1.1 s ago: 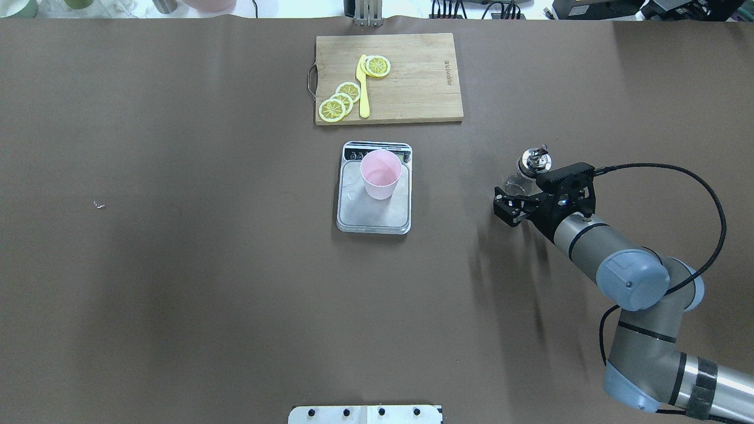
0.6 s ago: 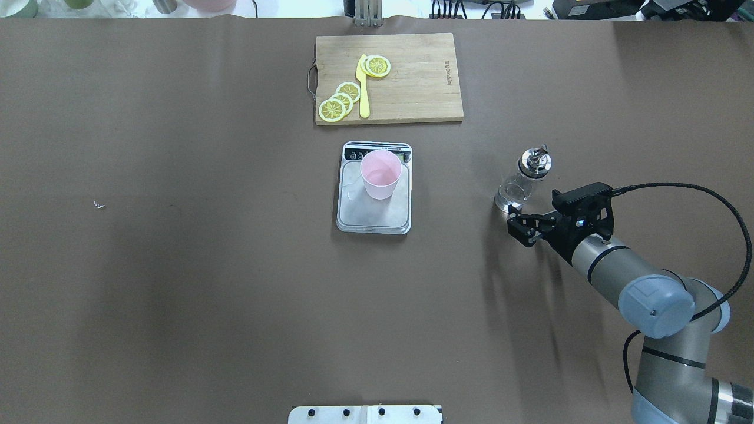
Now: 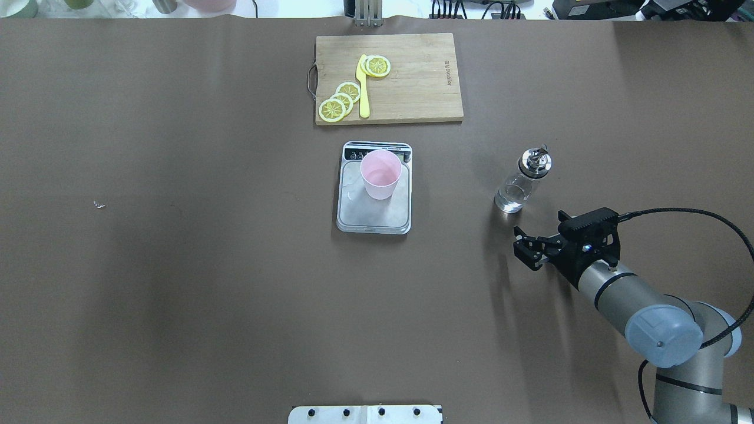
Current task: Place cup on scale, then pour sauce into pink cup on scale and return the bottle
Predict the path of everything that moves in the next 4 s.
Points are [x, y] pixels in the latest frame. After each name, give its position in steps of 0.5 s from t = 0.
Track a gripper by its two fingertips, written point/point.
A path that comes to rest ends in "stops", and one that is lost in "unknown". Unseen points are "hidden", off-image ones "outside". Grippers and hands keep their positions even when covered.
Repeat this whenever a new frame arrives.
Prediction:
robot's right gripper: [529, 240]/[571, 225] [579, 244]/[622, 227] [620, 205]/[663, 188] [662, 144]/[704, 136] [735, 106]/outside outside outside outside outside

